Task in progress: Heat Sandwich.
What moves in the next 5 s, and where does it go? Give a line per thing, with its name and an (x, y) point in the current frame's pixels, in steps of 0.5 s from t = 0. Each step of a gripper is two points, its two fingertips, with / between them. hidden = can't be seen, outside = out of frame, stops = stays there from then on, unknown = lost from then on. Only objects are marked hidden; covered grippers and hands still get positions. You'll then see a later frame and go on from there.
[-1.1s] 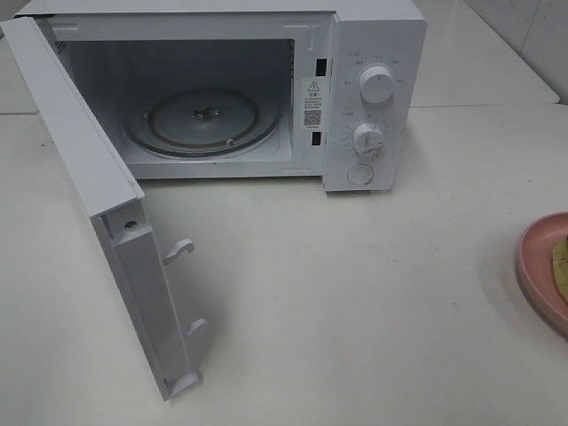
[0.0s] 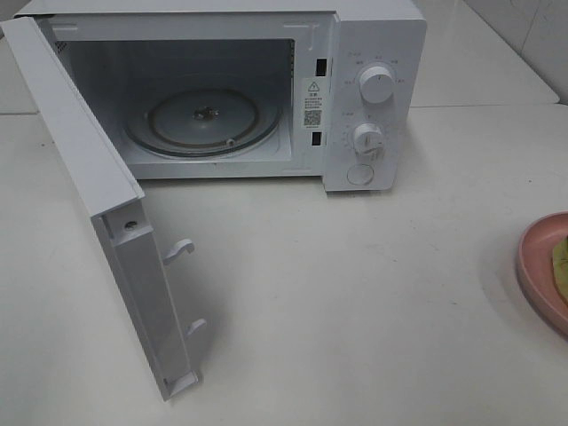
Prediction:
white microwave door: (96, 191) (96, 191) (96, 191) (96, 191) (96, 191) (96, 191) (138, 169) (173, 140) (180, 118) (180, 111) (180, 108)
black gripper: outside outside outside outside outside (27, 161)/(32, 173) (88, 141)/(93, 152) (152, 117)/(159, 126) (194, 94)/(203, 100) (219, 86)/(228, 91) (232, 87)/(241, 91)

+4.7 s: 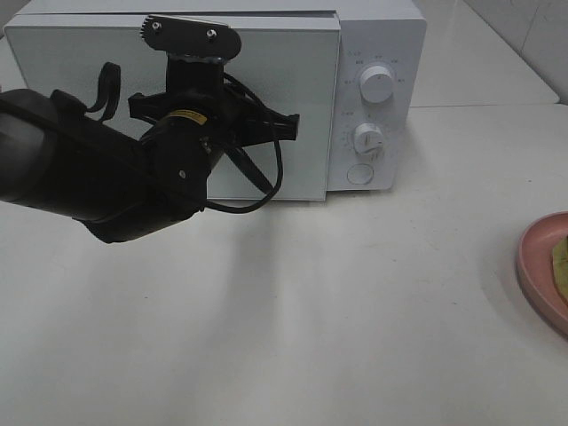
black gripper: (226, 86)/(235, 91) (235, 87)/(243, 91) (231, 85)/(240, 89) (242, 103)/(250, 109) (315, 185)/(320, 197) (309, 223)/(304, 239) (188, 200)/(181, 217) (97, 175)/(91, 193) outside outside outside

